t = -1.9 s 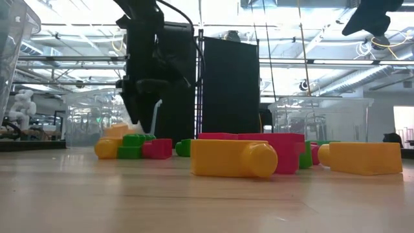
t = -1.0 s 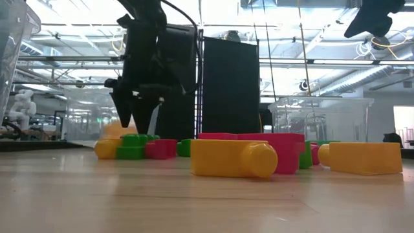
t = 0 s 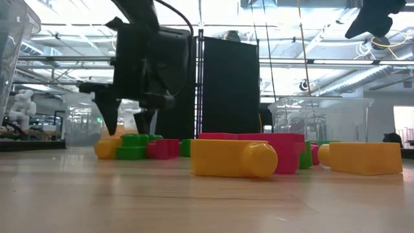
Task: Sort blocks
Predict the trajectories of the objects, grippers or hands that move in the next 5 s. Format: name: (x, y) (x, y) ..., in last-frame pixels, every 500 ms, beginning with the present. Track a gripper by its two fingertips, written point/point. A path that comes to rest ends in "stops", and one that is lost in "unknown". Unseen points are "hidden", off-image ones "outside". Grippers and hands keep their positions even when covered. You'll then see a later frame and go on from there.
small red block: hidden hidden (143, 131) (157, 32) hidden hidden hidden hidden hidden hidden hidden
red studded block: (163, 149) (164, 149) (173, 149) stops
robot's left gripper: (114, 134)/(135, 139) (127, 148)/(135, 149) (141, 130)/(142, 130) (150, 34)/(151, 33) outside outside (119, 1)/outside (130, 87)/(128, 89) (125, 111)/(116, 114) (133, 117)/(120, 120) (128, 143)/(115, 149)

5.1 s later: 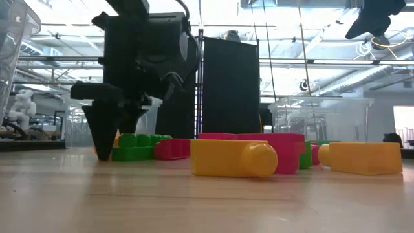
yellow block: (108, 148) (106, 148) (102, 148) (98, 149) (95, 149) (95, 149) (95, 149) (95, 149) (95, 149) (94, 147) (97, 143)
robot's left gripper: (127, 147)/(113, 152) (118, 153)/(110, 155) (124, 131)/(118, 132) (124, 122)/(119, 123) (100, 118)/(93, 118) (122, 79)/(124, 76) (120, 101)/(115, 100) (106, 129)/(95, 134) (102, 146)/(90, 152) (99, 154)/(91, 157) (106, 140)/(102, 141)

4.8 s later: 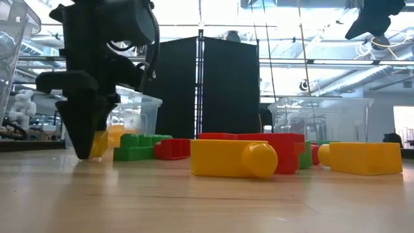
yellow block: (93, 144) (103, 141) (107, 149) (107, 149) (107, 149) (107, 149) (108, 149) (114, 146) (126, 131) (137, 103) (143, 84)
green studded block: (141, 147) (141, 147) (141, 147) (141, 147) (141, 147) (143, 147) (147, 148) (153, 148) (160, 148) (162, 148) (164, 148)
red studded block: (173, 149) (173, 149) (173, 149) (173, 149) (173, 149) (174, 149) (177, 150) (182, 150) (188, 150) (190, 150) (192, 150)
robot's left gripper: (98, 150)/(93, 152) (108, 124)/(105, 124) (122, 112)/(121, 112) (113, 114)/(120, 114) (104, 119)/(120, 120) (101, 138)/(118, 140) (107, 156)/(126, 159) (112, 156)/(115, 157) (135, 138)/(137, 137) (140, 107)/(142, 107) (141, 72)/(143, 73)

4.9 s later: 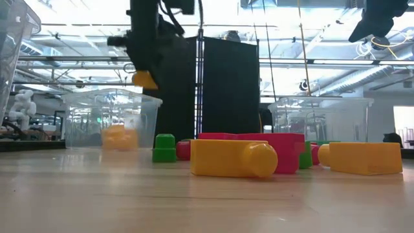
yellow block: (146, 80) (132, 98) (118, 115) (103, 133) stops
robot's left gripper: (146, 81)/(148, 81) (120, 54)/(122, 54) (112, 61)/(117, 63) (132, 59)/(143, 59) (188, 8)/outside outside outside outside outside outside outside

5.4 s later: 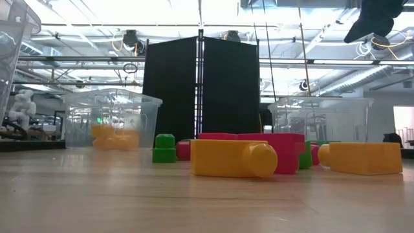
robot's left gripper: outside outside (190, 27)/(201, 20) (239, 86)/(248, 82) (250, 107)/(262, 101) (244, 105)/(255, 105) (245, 122)/(256, 123) (246, 129)/(258, 131) (251, 147)/(262, 151) (258, 149)/(262, 150) (269, 135)/(269, 136)
robot's right gripper: (345, 43)/(345, 43) (344, 44)/(345, 44) (341, 49)/(341, 49) (339, 51)/(339, 52) stops

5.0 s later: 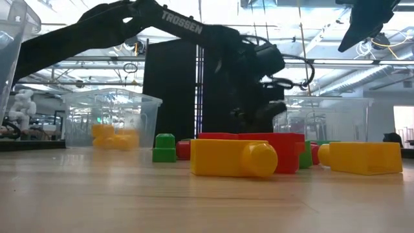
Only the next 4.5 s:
long green block: hidden (284, 120) (282, 87) (286, 66) (296, 76) (301, 77) hidden hidden hidden hidden
robot's left gripper: (268, 138)/(268, 138) (271, 112)/(271, 112) (269, 79)/(269, 79) (274, 59)/(274, 59) (286, 74)/(286, 74) (290, 69)/(293, 67) (265, 44)/(272, 38) (222, 76)/(229, 73) (217, 116)/(221, 118) (224, 114)/(224, 117)

